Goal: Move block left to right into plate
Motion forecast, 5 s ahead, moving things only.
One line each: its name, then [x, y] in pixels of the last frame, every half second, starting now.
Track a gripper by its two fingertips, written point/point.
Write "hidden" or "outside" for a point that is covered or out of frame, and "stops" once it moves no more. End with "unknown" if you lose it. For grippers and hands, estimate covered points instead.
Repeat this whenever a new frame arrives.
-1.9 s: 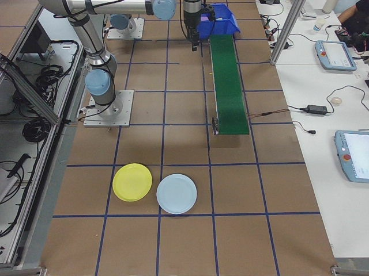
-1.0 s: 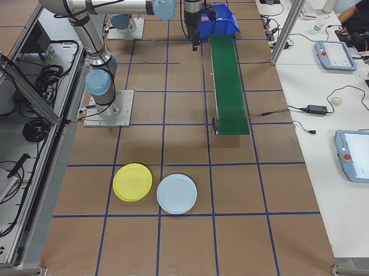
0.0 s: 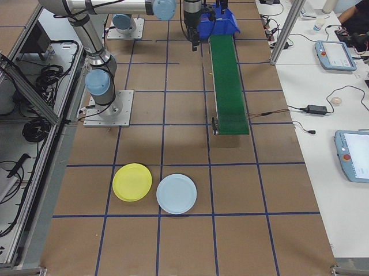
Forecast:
yellow block: hidden hidden hidden hidden [222, 11] [221, 20] [221, 28] [221, 35] [220, 38] [221, 40] [222, 43]
left gripper: [194, 51]/[196, 45] [194, 51]/[196, 45] [194, 51]/[196, 45] [194, 51]/[196, 45] [194, 51]/[196, 45] [194, 51]/[196, 45] [194, 51]/[196, 45] [194, 51]/[196, 45] [194, 52]/[196, 46] [205, 57]/[206, 51] [216, 61]/[217, 56]
right gripper: [224, 13]/[217, 7] [224, 17]/[218, 12] [225, 18]/[219, 14] [224, 13]/[220, 10] [223, 11]/[221, 7] [222, 21]/[220, 16] [222, 29]/[221, 24] [222, 36]/[222, 31] [221, 39]/[221, 34] outside outside

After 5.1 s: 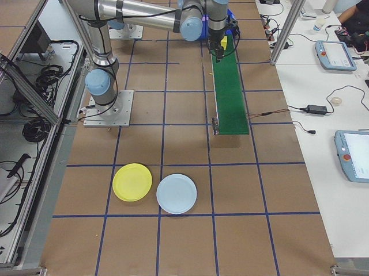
yellow block: [222, 43] [222, 47] [223, 51] [223, 54] [224, 57] [224, 60] [225, 67] [227, 77] [229, 88] [204, 135] [180, 178]
purple block: [205, 18] hidden hidden hidden [213, 7] [215, 7] [217, 10] [218, 19] [219, 27] [221, 33] [224, 38]
left gripper: [218, 62]/[219, 56] [227, 63]/[227, 57] [229, 63]/[229, 57] [227, 63]/[228, 57] [225, 63]/[226, 57] [224, 64]/[226, 58] [225, 70]/[226, 64] [229, 80]/[226, 74] [233, 92]/[227, 86] [209, 138]/[201, 131] [186, 181]/[176, 174]
right gripper: outside [210, 13]/[209, 8] [209, 15]/[208, 10] [209, 14]/[209, 10] [213, 10]/[213, 5] [216, 7]/[216, 3] [218, 11]/[218, 7] [219, 20]/[218, 15] [220, 29]/[219, 24] [221, 30]/[221, 25] [223, 30]/[222, 26]

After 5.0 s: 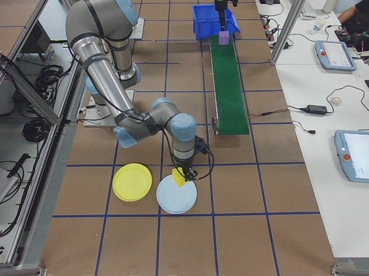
yellow block: [181, 177] [166, 192] [165, 193] [165, 193] [165, 193] [165, 193] [165, 193] [166, 193] stops
purple block: [224, 38] [224, 41] [225, 44] [225, 48] hidden hidden [227, 60] [227, 63] [228, 67] [228, 70] [229, 75]
left gripper: [187, 179]/[177, 172] [172, 198]/[161, 187] [185, 184]/[177, 174] [202, 167]/[196, 158] [224, 108]/[223, 100] [224, 117]/[221, 109] [199, 166]/[191, 157] [182, 190]/[172, 181] [172, 199]/[163, 188] [162, 205]/[155, 194] [155, 202]/[150, 191]

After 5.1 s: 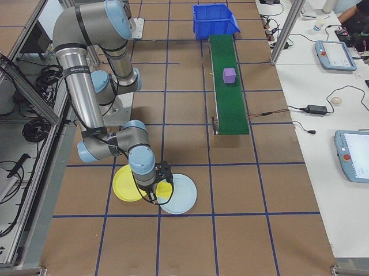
yellow block: [164, 190] [164, 190] [165, 190] [164, 191] [157, 188] [142, 183] [126, 177] stops
purple block: [229, 75] [230, 80] [231, 84] [231, 88] [232, 93] [232, 97] [233, 102] [234, 107] [235, 112] [235, 116] [236, 121]
left gripper: [153, 202]/[149, 190] [157, 201]/[154, 190] [160, 201]/[159, 189] [163, 206]/[161, 193] [153, 199]/[155, 187] [139, 196]/[141, 183] [124, 193]/[127, 180] [168, 170]/[169, 161] [193, 155]/[194, 146] [215, 142]/[215, 132] [234, 130]/[234, 120]

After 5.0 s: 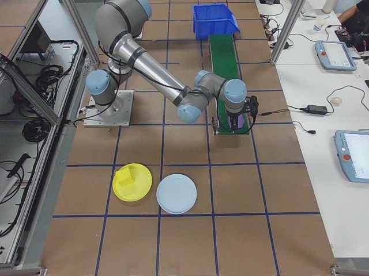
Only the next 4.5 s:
purple block: [236, 121] [233, 127] [231, 133] [208, 164] [192, 181] [181, 189] [172, 195] stops
left gripper: [234, 129]/[235, 119] [234, 134]/[232, 124] [234, 138]/[229, 129] [212, 169]/[206, 160] [198, 185]/[192, 175] [190, 192]/[185, 182] [189, 187]/[185, 177] [209, 141]/[209, 133] [204, 101]/[204, 94] [198, 62]/[199, 56]

